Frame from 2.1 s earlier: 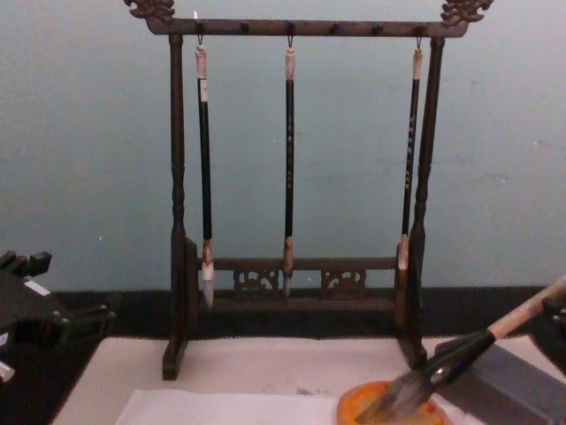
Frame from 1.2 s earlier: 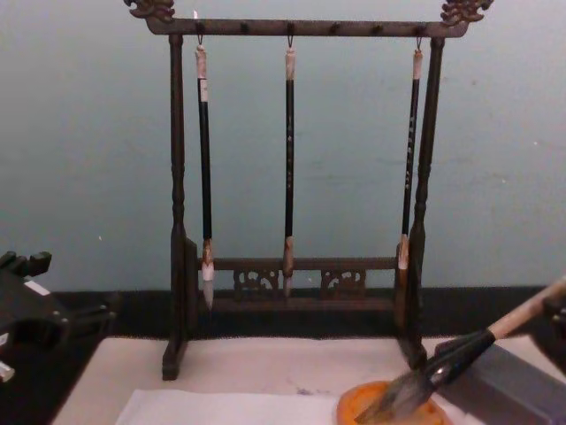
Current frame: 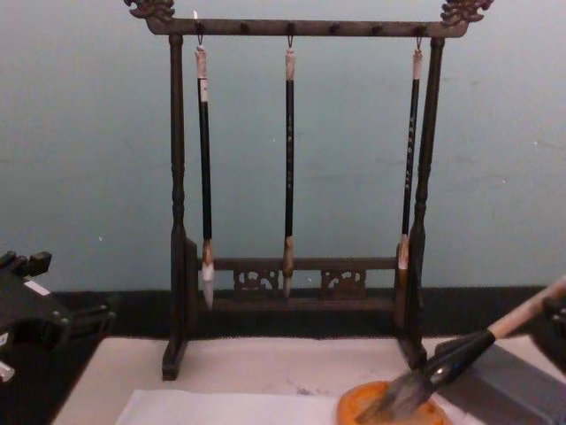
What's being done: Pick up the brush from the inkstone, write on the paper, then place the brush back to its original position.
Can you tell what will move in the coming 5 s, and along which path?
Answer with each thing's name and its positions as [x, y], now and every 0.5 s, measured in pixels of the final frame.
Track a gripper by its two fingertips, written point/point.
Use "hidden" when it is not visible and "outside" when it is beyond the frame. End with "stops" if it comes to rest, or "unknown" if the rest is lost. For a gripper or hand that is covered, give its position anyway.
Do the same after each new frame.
right gripper: [547, 305]/[564, 274] [547, 305]/[564, 274] [544, 301]/[564, 281] [541, 297]/[564, 287] [538, 289]/[564, 294] [535, 280]/[564, 302] [532, 272]/[564, 310] [523, 271]/[562, 316] [514, 270]/[557, 322] [511, 272]/[552, 325] [511, 275]/[547, 326]

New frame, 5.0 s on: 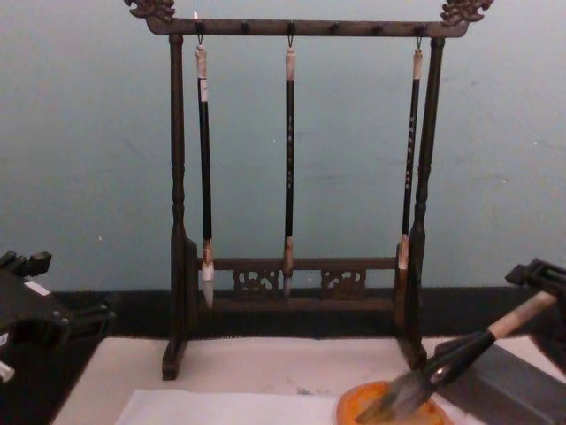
large calligraphy brush: [472, 346] [472, 346] [472, 345] [472, 342] [468, 305] [443, 267] [394, 265] [357, 275] [335, 290] [328, 301] [332, 309]
right gripper: [511, 275]/[547, 326] [518, 286]/[541, 319] [526, 293]/[540, 309] [524, 288]/[539, 304] [518, 248]/[533, 263] [482, 198]/[498, 210] [414, 194]/[428, 201] [369, 206]/[384, 211] [343, 222]/[359, 226] [336, 234]/[352, 237] [338, 242]/[355, 244]

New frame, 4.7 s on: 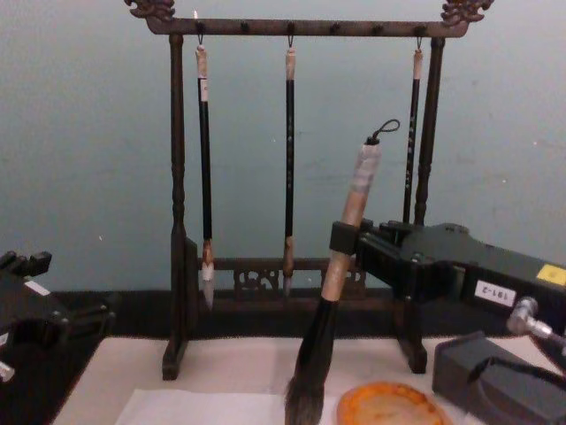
large calligraphy brush: [328, 304] [334, 313] [351, 316] [357, 303] [392, 267] [440, 248] [470, 278] [482, 305] [486, 321] [486, 336] [486, 343]
right gripper: [335, 236]/[352, 239] [341, 245]/[357, 248] [357, 248]/[373, 251] [366, 234]/[381, 238] [410, 198]/[426, 205] [475, 183]/[490, 194] [524, 220]/[539, 234] [535, 252]/[550, 267] [539, 271]/[553, 287] [540, 287]/[554, 302] [539, 293]/[554, 308]

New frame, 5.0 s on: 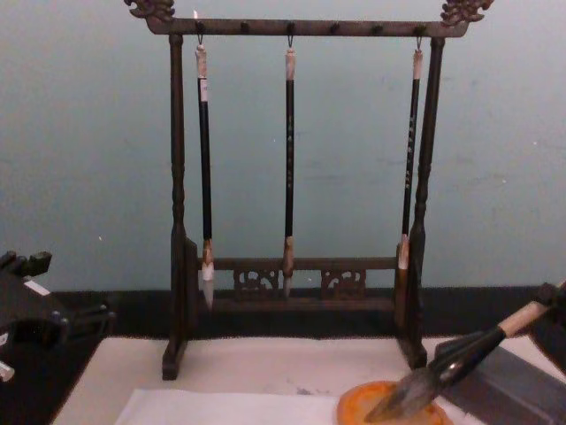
right gripper: [539, 293]/[554, 308] [539, 291]/[555, 310] [529, 277]/[562, 331] [529, 272]/[564, 323] [536, 274]/[564, 312] [526, 290]/[564, 297] [497, 312]/[561, 289] [480, 329]/[555, 291] stops

